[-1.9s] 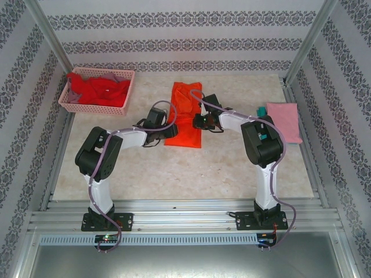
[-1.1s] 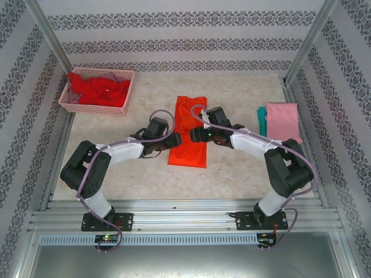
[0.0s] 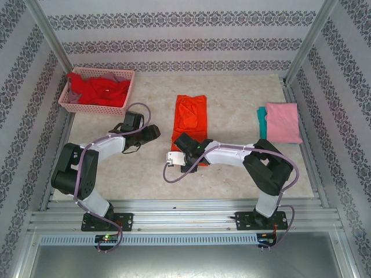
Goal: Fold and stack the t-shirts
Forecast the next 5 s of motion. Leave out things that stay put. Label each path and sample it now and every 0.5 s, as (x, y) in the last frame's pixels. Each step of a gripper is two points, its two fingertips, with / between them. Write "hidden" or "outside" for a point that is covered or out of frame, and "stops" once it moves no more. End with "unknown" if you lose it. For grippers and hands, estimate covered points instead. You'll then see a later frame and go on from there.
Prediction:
orange t-shirt: (190, 131) (190, 131) (190, 132) (192, 137) (196, 144) (197, 144) (198, 145) (193, 148) (193, 144) (193, 139) (192, 134)
robot's left gripper: (146, 138)/(157, 133) (146, 138)/(157, 133) (146, 138)/(157, 133) (150, 138)/(162, 132) (173, 129)/(178, 126) (178, 123)/(183, 121) (182, 124)/(182, 124) (176, 134)/(176, 134) stops
robot's right gripper: (184, 168)/(185, 160) (187, 165)/(187, 156) (187, 166)/(188, 158) (191, 167)/(191, 167) (196, 173)/(196, 173) (197, 173)/(197, 173) (198, 173)/(198, 173) (194, 169)/(194, 169) (195, 144)/(195, 144) (195, 129)/(195, 129) (190, 116)/(190, 116)

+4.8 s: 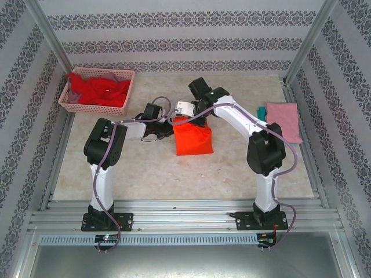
robot's left gripper: (176, 131)/(176, 131) (176, 131)/(176, 131) (176, 131)/(176, 131) (170, 133)/(173, 131) (161, 136)/(167, 130) (164, 135)/(172, 129) (165, 136)/(171, 131) (165, 136)/(173, 130) (172, 139)/(179, 135) (174, 140)/(180, 134) (178, 140)/(182, 135)
robot's right gripper: (192, 120)/(192, 120) (188, 115)/(188, 115) (187, 117)/(188, 116) (187, 112)/(196, 99) (193, 118)/(206, 112) (196, 112)/(209, 109) (200, 111)/(214, 110) (201, 120)/(207, 122) (198, 119)/(207, 122) (196, 123)/(205, 127) (196, 123)/(205, 127)

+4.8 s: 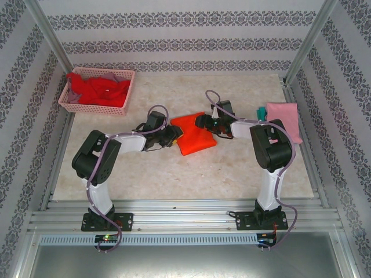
orange t-shirt: (194, 133) (194, 133) (193, 134) (191, 135) (211, 134) (240, 124) (257, 117) (265, 115) (273, 113) (277, 115) (279, 117)
robot's left gripper: (178, 138)/(182, 134) (181, 138)/(183, 136) (181, 139)/(182, 137) (180, 139)/(185, 133) (160, 142)/(175, 133) (161, 133)/(178, 130) (161, 132)/(178, 130) stops
robot's right gripper: (196, 123)/(205, 127) (194, 124)/(203, 128) (192, 126)/(200, 130) (189, 132)/(189, 132) (213, 130)/(214, 130) (242, 120)/(243, 119) (261, 108)/(262, 107) (275, 100)/(277, 100) (279, 104)/(280, 104) (274, 112)/(283, 111) (285, 101)/(306, 102)

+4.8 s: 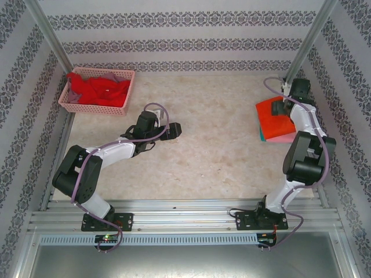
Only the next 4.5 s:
orange t-shirt: (278, 117) (281, 118) (283, 118) stops
robot's left gripper: (163, 130)/(179, 128) (164, 129)/(180, 127) (164, 131)/(180, 128) (164, 131)/(179, 128) (164, 131)/(179, 128) (163, 130)/(179, 128) (137, 123)/(154, 121) (107, 130)/(128, 128) (108, 134)/(127, 133) (110, 130)/(129, 130)
robot's right gripper: (277, 109)/(296, 108) (269, 99)/(286, 102) (268, 109)/(286, 117) (276, 103)/(290, 109) (272, 117)/(283, 122) (269, 118)/(285, 124) (256, 119)/(277, 123) (243, 127)/(263, 128) (238, 127)/(257, 126) (238, 126)/(258, 126)

